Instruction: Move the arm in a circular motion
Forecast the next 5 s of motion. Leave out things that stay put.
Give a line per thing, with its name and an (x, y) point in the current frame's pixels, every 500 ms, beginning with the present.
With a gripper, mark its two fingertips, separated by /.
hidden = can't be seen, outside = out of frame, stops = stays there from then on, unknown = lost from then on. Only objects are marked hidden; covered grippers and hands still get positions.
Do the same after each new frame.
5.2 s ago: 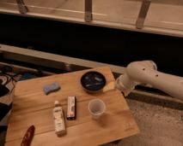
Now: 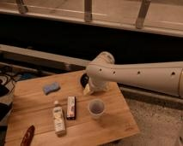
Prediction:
robot's right gripper: (85, 95)/(105, 89) (85, 95)/(105, 89) (86, 95)/(106, 89) (86, 95)/(106, 89) (87, 96)/(107, 89) (88, 96)/(108, 89) (91, 91)/(103, 87) (91, 78)/(93, 77) (89, 85)/(90, 85) (88, 90)/(93, 88) (84, 81)/(101, 74)

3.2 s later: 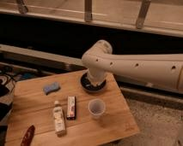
robot's right gripper: (92, 84)/(99, 82) (89, 79)/(90, 79) (91, 88)/(93, 88) (87, 88)/(98, 84) (82, 81)/(99, 74) (83, 85)/(89, 82) (83, 90)/(85, 89) (83, 84)/(84, 84) (85, 79)/(86, 78) (88, 85)/(89, 85) (88, 87)/(90, 87)

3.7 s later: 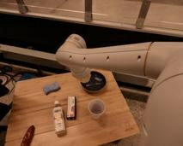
robot's right gripper: (84, 81)/(86, 80) (86, 79)/(87, 79) (90, 87)/(92, 87) (85, 85)/(86, 85) (85, 81)/(86, 81) (85, 85)/(87, 84) (86, 84)/(87, 84) (92, 85)/(93, 85) (96, 86)/(97, 86) (98, 92)/(100, 92) (94, 92)/(95, 92)

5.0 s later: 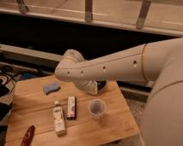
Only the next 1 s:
robot's right gripper: (94, 92)/(95, 92) (94, 89)/(97, 89) (96, 86)/(112, 86)

